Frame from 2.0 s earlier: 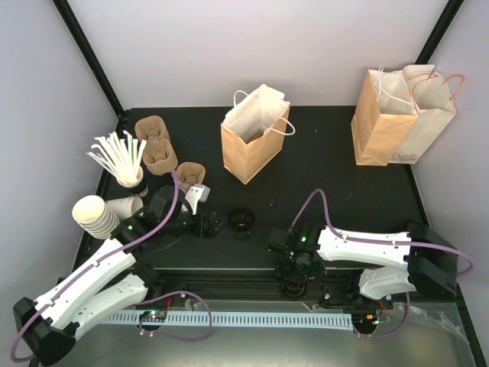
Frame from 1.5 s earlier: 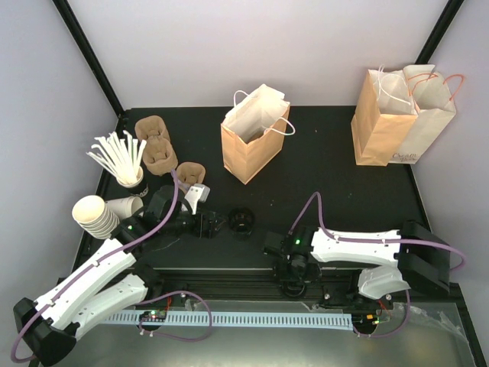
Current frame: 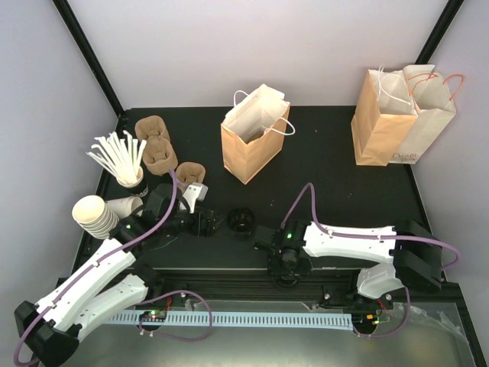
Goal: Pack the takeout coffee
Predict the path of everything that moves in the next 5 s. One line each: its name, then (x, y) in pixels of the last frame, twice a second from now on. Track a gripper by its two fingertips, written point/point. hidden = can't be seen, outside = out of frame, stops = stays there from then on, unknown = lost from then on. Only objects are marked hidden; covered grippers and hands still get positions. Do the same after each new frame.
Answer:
black plastic lid: (287, 275) (269, 249) (252, 234) (243, 226) (242, 220) stops
left gripper: (225, 217)/(221, 225) (215, 205)/(213, 213) (211, 194)/(209, 202) (212, 196)/(211, 204) (215, 197)/(213, 204) (218, 199)/(216, 206) (220, 204)/(218, 210) (219, 203)/(218, 209) (219, 205)/(218, 211) (223, 212)/(221, 217) (224, 214)/(223, 220)
right gripper: (274, 273)/(300, 276) (256, 246)/(282, 251) (240, 231)/(265, 237) (231, 223)/(255, 228) (229, 217)/(254, 221) (229, 216)/(254, 219) (229, 216)/(254, 217) (228, 214)/(253, 214) (237, 209)/(249, 211) (249, 203)/(254, 210) (247, 204)/(251, 212)

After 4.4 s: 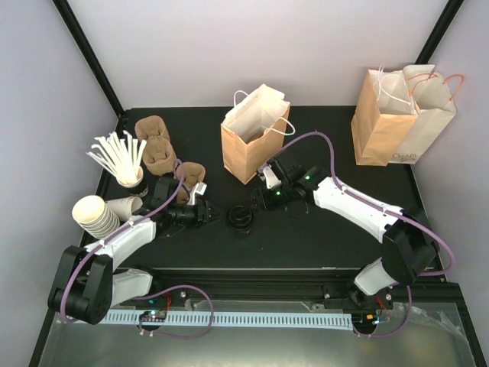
right gripper: (250, 203)/(254, 210) (247, 204)/(251, 212) (245, 205)/(250, 213) (244, 206)/(249, 215) (241, 207)/(247, 218) (239, 208)/(246, 219) (237, 209)/(244, 221) (235, 210)/(243, 223) (235, 211)/(242, 225) (235, 212)/(242, 226) (234, 214)/(241, 230)

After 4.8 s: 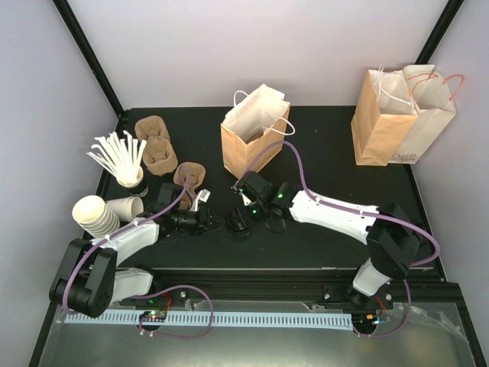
left gripper: (225, 220)/(223, 226) (225, 219)/(223, 225) (227, 219)/(225, 225) (228, 219)/(227, 225) (227, 215)/(226, 221) (226, 211)/(225, 217) (225, 207)/(224, 213) (228, 209)/(226, 215) (230, 211)/(228, 217) stops
right gripper: (234, 213)/(241, 229) (234, 216)/(241, 232) (233, 217)/(240, 233) (232, 217)/(238, 234) (230, 218)/(235, 234) (227, 218)/(233, 235) (225, 219)/(231, 235) (225, 219)/(231, 236) (225, 219)/(231, 236) (226, 222)/(233, 239) (233, 234)/(241, 251)

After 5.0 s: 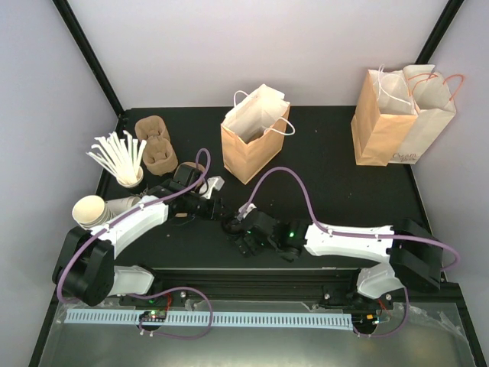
right gripper: (233, 234)/(241, 251) (246, 225)/(250, 241) (250, 229)/(252, 242) (246, 231)/(246, 242) (241, 230)/(241, 240) (240, 229)/(238, 239) (239, 224)/(231, 235) (239, 222)/(228, 233) (240, 221)/(227, 232) (241, 219)/(228, 230) (243, 218)/(229, 228)

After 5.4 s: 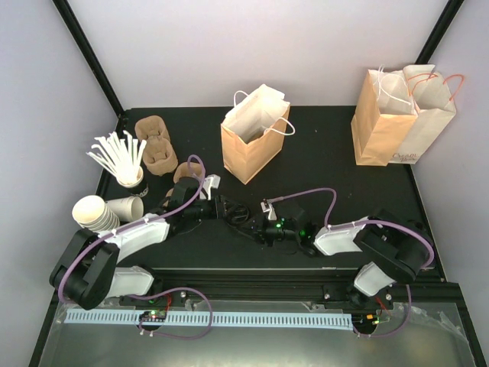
right gripper: (244, 217)/(230, 227) (244, 214)/(234, 226) (244, 212)/(238, 225) (243, 210)/(242, 224) (242, 211)/(248, 227) (241, 210)/(253, 224) (241, 207)/(257, 216) (238, 210)/(259, 216) (235, 215)/(258, 223) (233, 218)/(257, 227) (232, 219)/(256, 228)

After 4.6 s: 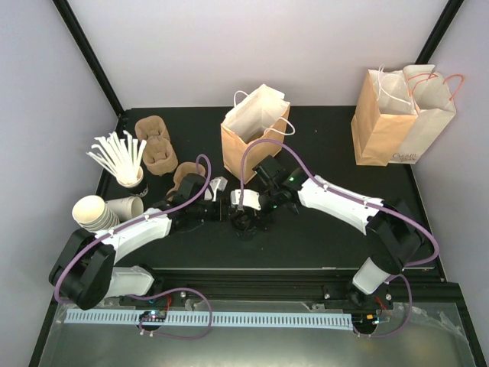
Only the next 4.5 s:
left gripper: (242, 208)/(240, 220) (242, 208)/(240, 220) (242, 208)/(240, 220) (235, 209)/(233, 219) (229, 213)/(226, 221) (229, 229)/(226, 237) (232, 231)/(230, 240) (236, 228)/(234, 238) (239, 227)/(237, 237) (241, 226)/(239, 236)

